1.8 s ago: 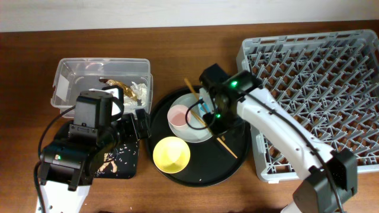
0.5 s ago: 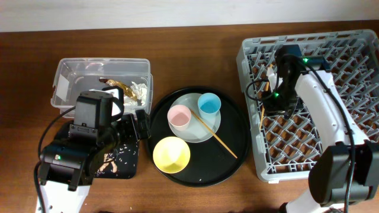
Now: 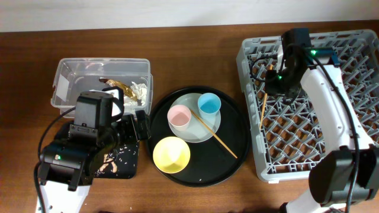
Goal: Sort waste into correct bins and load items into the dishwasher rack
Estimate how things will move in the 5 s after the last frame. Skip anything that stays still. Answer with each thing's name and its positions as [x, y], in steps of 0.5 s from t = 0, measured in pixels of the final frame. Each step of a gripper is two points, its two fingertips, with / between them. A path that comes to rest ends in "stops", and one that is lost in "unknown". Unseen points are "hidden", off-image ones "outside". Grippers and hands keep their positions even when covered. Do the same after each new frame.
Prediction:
wooden chopstick: [266, 96] [266, 96] [266, 97] [265, 98] [263, 107] [261, 112] [260, 111] [258, 110] [258, 107] stops
robot's left gripper: [117, 125]/[148, 118] [117, 125]/[148, 119] [117, 125]/[148, 119] [117, 125]/[148, 119] [117, 125]/[148, 119] [117, 125]/[148, 119] [117, 125]/[148, 119] [117, 125]/[148, 119] [117, 125]/[148, 119] [117, 124]/[149, 117] [84, 110]/[117, 97]
robot's right gripper: [269, 91]/[278, 92] [264, 82]/[272, 84] [264, 87]/[265, 87] [262, 91]/[264, 91] [257, 90]/[267, 89] [260, 99]/[265, 99] [254, 115]/[260, 115] [251, 111]/[254, 111] [249, 108]/[257, 109] [238, 108]/[249, 105] [213, 138]/[225, 131]

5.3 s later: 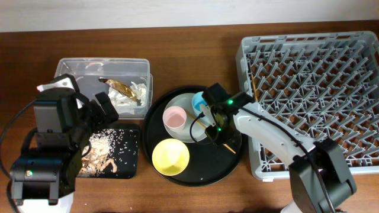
wooden chopstick: [210, 131] [209, 131] [208, 131] [207, 130] [207, 128] [204, 121] [253, 91] [264, 88] [258, 98] stops
robot's left gripper: [74, 113]/[108, 98] [73, 113]/[107, 98] [73, 113]/[107, 98] [73, 113]/[107, 98] [73, 113]/[107, 98] [73, 113]/[107, 98] [73, 113]/[107, 98] [73, 113]/[107, 98] [73, 113]/[107, 98] [73, 111]/[107, 95] [135, 132]/[148, 128]
robot's right gripper: [213, 143]/[224, 136] [220, 149]/[224, 147] [216, 141]/[218, 139] [213, 146]/[220, 142] [219, 148]/[220, 147] [213, 139]/[213, 139] [260, 105]/[261, 105] [266, 108]/[266, 108] [262, 108]/[270, 108] [245, 108]/[271, 109] [246, 104]/[267, 105]

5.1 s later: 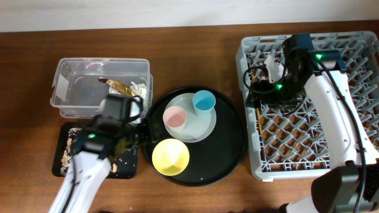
pink cup: [175, 118] [175, 118] [176, 103] [193, 103] [198, 103] [202, 96] [210, 83] [259, 63] [268, 72] [264, 78] [261, 80]
robot's left gripper: [145, 131]/[158, 127] [164, 123]/[173, 121] [163, 116]/[163, 116] [180, 97]/[180, 97] [187, 97]/[187, 97] [186, 97]/[187, 99] [174, 102]/[181, 104] [152, 109]/[176, 109] [152, 109]/[176, 109] [152, 109]/[176, 109] [158, 96]/[182, 99]
robot's right gripper: [247, 104]/[268, 106] [247, 105]/[268, 106] [246, 101]/[269, 102] [221, 104]/[222, 91] [205, 117]/[202, 104] [206, 112]/[205, 102] [215, 98]/[215, 88] [264, 68]/[280, 69] [263, 77]/[279, 79] [258, 79]/[283, 82] [263, 75]/[290, 77]

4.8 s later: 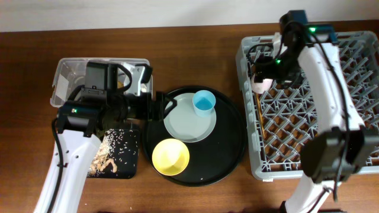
blue cup: [204, 103] [204, 103] [204, 104] [203, 102] [193, 86] [197, 92] [202, 97] [204, 99] [217, 92] [248, 96] [275, 104]
robot's left gripper: [153, 102]/[176, 103] [176, 92]/[193, 92] [193, 103]/[199, 103] [192, 105]/[192, 105] [177, 78]/[177, 78] [188, 87]/[188, 87] [194, 92]/[194, 92] [195, 98]/[195, 98] [189, 89]/[198, 93] [156, 101]/[175, 97] [151, 107]/[176, 103]
robot's right gripper: [256, 81]/[280, 83] [267, 82]/[296, 84] [268, 88]/[296, 90] [266, 89]/[294, 90] [238, 97]/[252, 86] [218, 118]/[226, 97] [204, 123]/[208, 103] [206, 114]/[209, 99] [214, 106]/[221, 95] [262, 102]/[283, 99] [267, 106]/[284, 107]

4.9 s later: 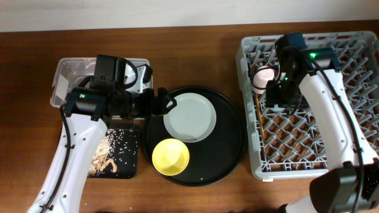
blue cup: [277, 102] [270, 109] [266, 111] stops
yellow bowl: [171, 157] [171, 157] [171, 157] [171, 157] [171, 157] [171, 157] [172, 156] [178, 146] [199, 97] [228, 79] [260, 68]
robot's left gripper: [151, 107]/[176, 103] [151, 108]/[176, 103] [138, 105]/[165, 100] [51, 124]/[79, 102] [48, 127]/[75, 103] stops
robot's right gripper: [270, 104]/[288, 105] [258, 112]/[282, 114] [246, 111]/[267, 110] [169, 159]/[183, 142] [153, 171]/[161, 162] [157, 172]/[162, 165] [161, 170]/[162, 169] [165, 171]/[165, 171] [171, 128]/[171, 128] [284, 35]/[284, 34] [294, 51]/[294, 51]

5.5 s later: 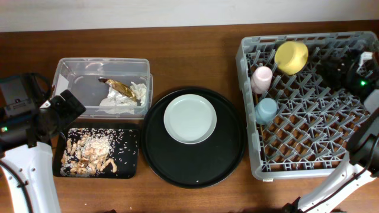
pale grey plate: [190, 119] [190, 119] [190, 119] [190, 119] [190, 120] [210, 117] [261, 106] [312, 95] [299, 91] stops
robot's right gripper: [321, 61]/[317, 66] [320, 46]/[320, 54] [231, 96]/[245, 94] [213, 110]/[221, 109] [212, 115]/[212, 115] [237, 88]/[237, 88] [337, 73]/[338, 73] [343, 86]/[343, 86] [324, 81]/[326, 81] [280, 65]/[307, 61] [252, 57]/[282, 53]

